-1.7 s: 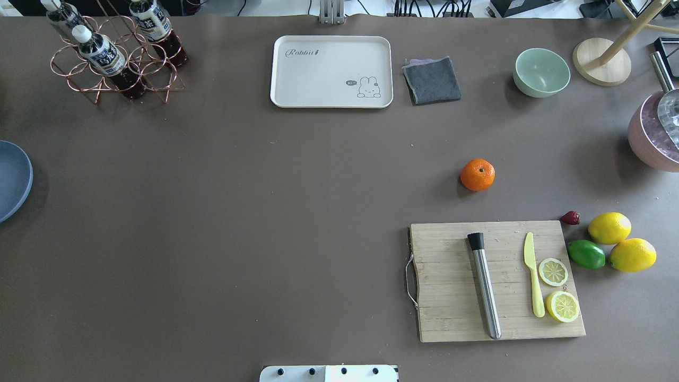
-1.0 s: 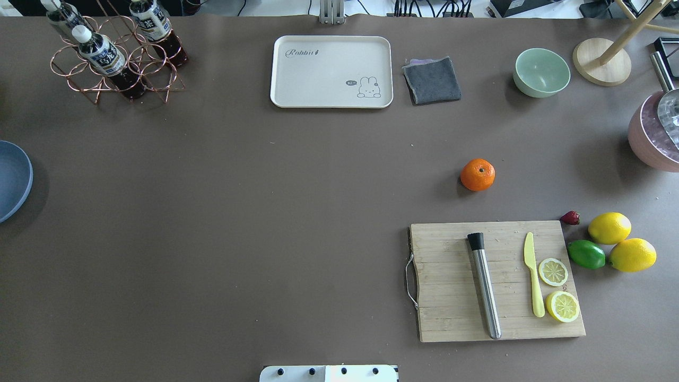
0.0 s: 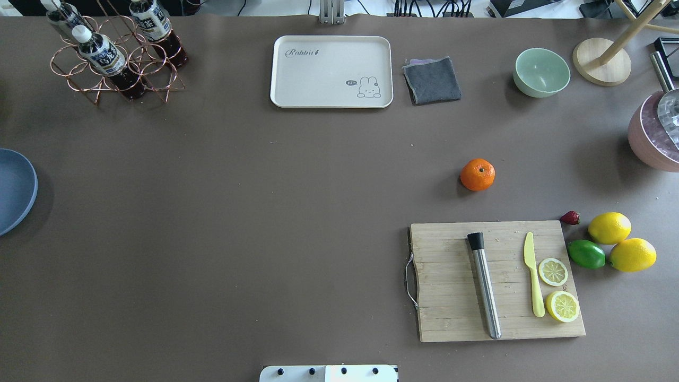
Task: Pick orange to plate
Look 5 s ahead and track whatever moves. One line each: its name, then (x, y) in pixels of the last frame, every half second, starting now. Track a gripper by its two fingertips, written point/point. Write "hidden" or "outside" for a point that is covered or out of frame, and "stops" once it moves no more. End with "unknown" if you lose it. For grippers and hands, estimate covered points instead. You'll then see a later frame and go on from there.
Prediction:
blue plate: (0, 193) (101, 175) (203, 157) (289, 195) (312, 216) (324, 233) (333, 246) stops
orange: (477, 175) (477, 175) (477, 175) (477, 175) (477, 175) (477, 175) (478, 175) (478, 175) (478, 175) (451, 167) (374, 207)
robot's left gripper: outside (12, 144)/(14, 143) (150, 166)/(152, 166) (243, 207)/(244, 206) (274, 234)/(275, 234) (280, 243)/(282, 243) (278, 252)/(280, 252) (276, 253)/(278, 253) (274, 254)/(277, 253) (250, 252)/(284, 244) (216, 225)/(257, 214)
robot's right gripper: outside (653, 127)/outside (546, 147)/(584, 145) (496, 164)/(534, 162) (478, 166)/(515, 164) (463, 174)/(500, 173) (458, 180)/(495, 178) (460, 182)/(496, 180) (463, 180)/(493, 178) (437, 167)/(467, 168) (347, 213)/(379, 218)

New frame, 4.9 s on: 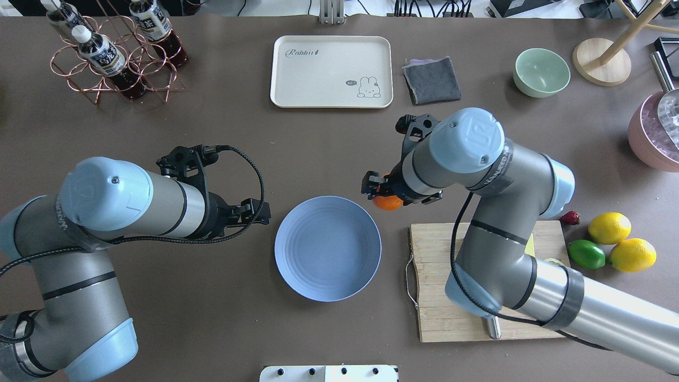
orange: (388, 193) (339, 241) hidden hidden (331, 254) stops
robot's left gripper: (224, 232)/(265, 221) (209, 219)/(250, 212) (211, 221)/(252, 214) (211, 220)/(252, 213) (199, 205)/(240, 196) (107, 150)/(156, 148) outside outside outside outside outside
robot's right gripper: (373, 194)/(404, 200) (317, 246)/(350, 251) (315, 254)/(347, 257) (310, 252)/(351, 257) (336, 223)/(378, 229) (471, 163)/(514, 162) outside outside outside outside outside

